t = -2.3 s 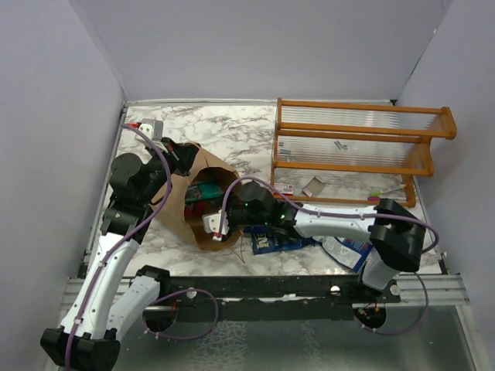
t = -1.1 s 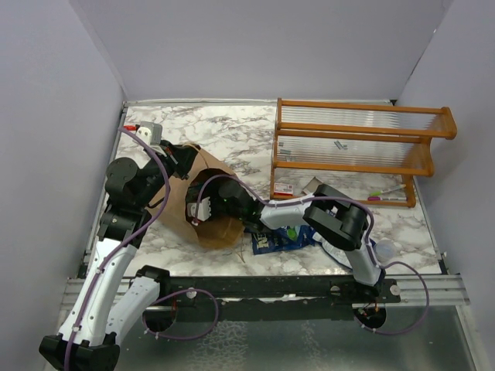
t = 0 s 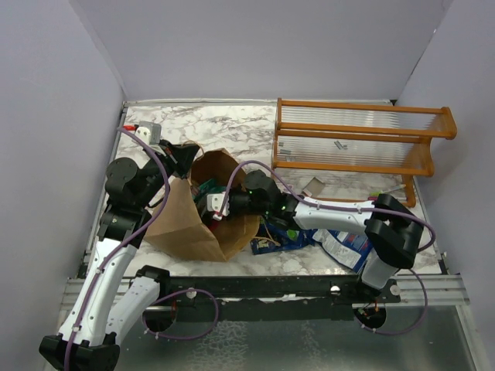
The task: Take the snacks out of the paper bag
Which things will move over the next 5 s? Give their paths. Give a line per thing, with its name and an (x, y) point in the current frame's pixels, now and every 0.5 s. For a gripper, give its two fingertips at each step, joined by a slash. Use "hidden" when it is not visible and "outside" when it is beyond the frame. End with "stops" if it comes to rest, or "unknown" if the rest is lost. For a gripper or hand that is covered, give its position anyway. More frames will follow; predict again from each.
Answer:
brown paper bag: (201, 210) (190, 200) (186, 194) (195, 199) (198, 200) (197, 198) (196, 196) (196, 197) (196, 197) stops
teal snack pouch: (206, 192) (186, 182) hidden hidden (208, 186) (245, 188) (298, 185) (318, 194) (320, 205) (321, 215) (322, 222)
red snack packet: (212, 224) (200, 214) (193, 205) (197, 205) (199, 205) (196, 204) (196, 203) (196, 203) (197, 204) (198, 205) (200, 207)
robot's left gripper: (197, 143)/(197, 143) (185, 133)/(185, 133) (188, 119)/(188, 119) (205, 148)/(205, 148) (203, 148)/(203, 148) (194, 142)/(194, 142) (190, 140)/(190, 140) (191, 140)/(191, 140) (191, 140)/(191, 140) (201, 143)/(201, 143) (208, 147)/(208, 147)
robot's right gripper: (210, 198)/(210, 198) (192, 186)/(192, 186) (174, 168)/(174, 168) (191, 184)/(191, 184) (211, 181)/(211, 181) (263, 179)/(263, 179) (318, 176)/(318, 176) (341, 200)/(341, 200) (350, 203)/(351, 204) (311, 205)/(336, 208) (281, 197)/(306, 185)

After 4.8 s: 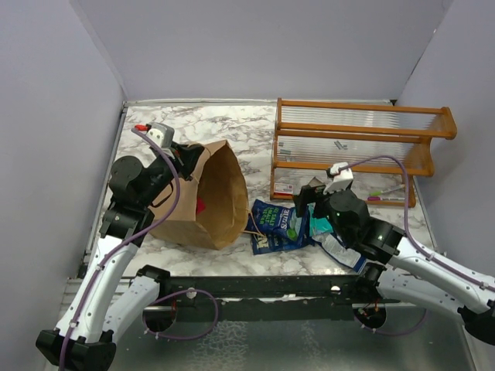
brown paper bag: (197, 199) (201, 203) (204, 206) (204, 206) (203, 206) (202, 206) (199, 203) (198, 193) (200, 183) (196, 192) (192, 193)
teal snack pouch: (322, 222) (327, 218) (332, 212) stops
robot's left gripper: (203, 145)/(203, 145) (224, 157)/(224, 157) (222, 175)/(222, 175) (220, 177)/(220, 177) (219, 177)/(219, 177) (217, 175)/(217, 175) (214, 172)/(214, 172) (191, 158)/(191, 158) (185, 132)/(185, 132) (189, 168)/(189, 168) (190, 161)/(190, 161)
robot's right gripper: (295, 194)/(322, 189) (252, 212)/(267, 189) (241, 230)/(244, 209) (228, 225)/(227, 209) (215, 206)/(214, 189) (204, 196)/(203, 181) (197, 190)/(196, 188) (196, 164)/(196, 164) (205, 167)/(205, 167) (210, 187)/(210, 187) (209, 195)/(209, 195)

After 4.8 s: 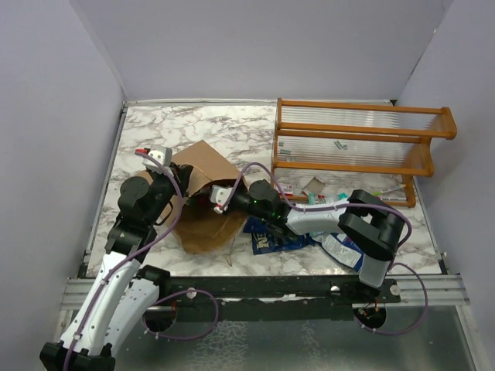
brown paper bag: (194, 196) (190, 191) (186, 186) (184, 184) (182, 182) (182, 184) stops
teal snack pouch: hidden hidden hidden hidden hidden (196, 197) (214, 201) (252, 210) (275, 214) (285, 218) (283, 220)
robot's right gripper: (210, 188)/(210, 188) (206, 200)/(207, 194) (201, 199)/(203, 183) (200, 197)/(203, 181) (197, 193)/(198, 182) (200, 190)/(200, 190) (213, 201)/(213, 201) (266, 212)/(266, 212) (290, 207)/(290, 206) (289, 219)/(289, 219) (287, 233)/(287, 220)

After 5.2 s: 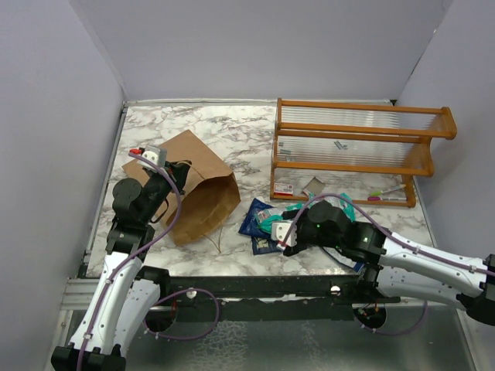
brown paper bag: (184, 185) (184, 185) (182, 185) (179, 185) (176, 183) (174, 182) (175, 182) (176, 182) (176, 180) (183, 181) (192, 188)
robot's right gripper: (281, 235)/(281, 216) (248, 238)/(246, 219) (206, 223)/(204, 207) (176, 202)/(176, 186) (165, 198)/(166, 182) (182, 204)/(182, 189) (174, 204)/(179, 186) (168, 202)/(178, 185) (155, 188)/(166, 173) (170, 178)/(170, 177) (186, 199)/(186, 199)

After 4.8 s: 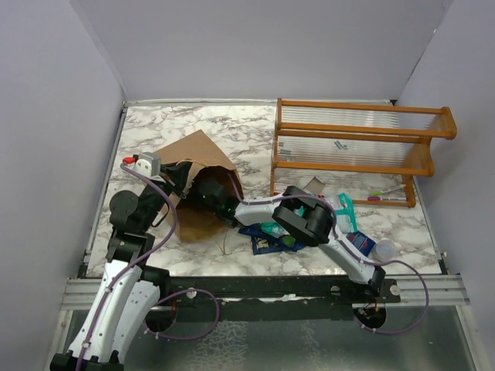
brown paper bag: (189, 185) (194, 192) (191, 192) (181, 189) (175, 185) stops
green snack bag: hidden hidden (182, 206) (190, 204) (199, 208) (243, 195) (256, 200) stops
robot's left gripper: (191, 159)/(191, 159) (185, 157)/(185, 157) (179, 156)/(179, 156) (168, 149)/(168, 149) (171, 150)/(171, 150) (167, 152)/(167, 152) (167, 152)/(167, 152) (168, 152)/(168, 152) (172, 152)/(172, 152) stops
robot's right gripper: (179, 186)/(179, 186) (190, 199)/(190, 199) (188, 198)/(188, 198) (201, 200)/(201, 200) (203, 199)/(203, 199) (256, 190)/(256, 190) (269, 196)/(269, 196) (264, 198)/(266, 197) (243, 209)/(250, 192) (193, 213)/(193, 195) (177, 203)/(176, 187)

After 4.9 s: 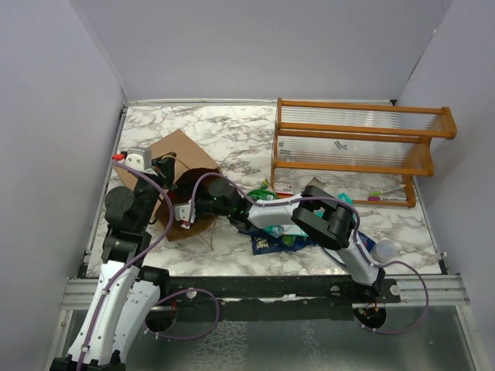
small blue candy packet: hidden hidden hidden hidden (184, 200) (216, 196) (252, 194) (286, 208) (291, 207) (294, 206) (295, 206)
robot's right gripper: (178, 205)/(176, 189) (179, 198)/(177, 183) (175, 192)/(174, 181) (185, 187)/(185, 187) (192, 202)/(192, 202) (221, 210)/(221, 210) (263, 201)/(263, 201) (290, 213)/(290, 213) (291, 214)/(304, 210) (240, 240)/(237, 222) (186, 209)/(182, 195)

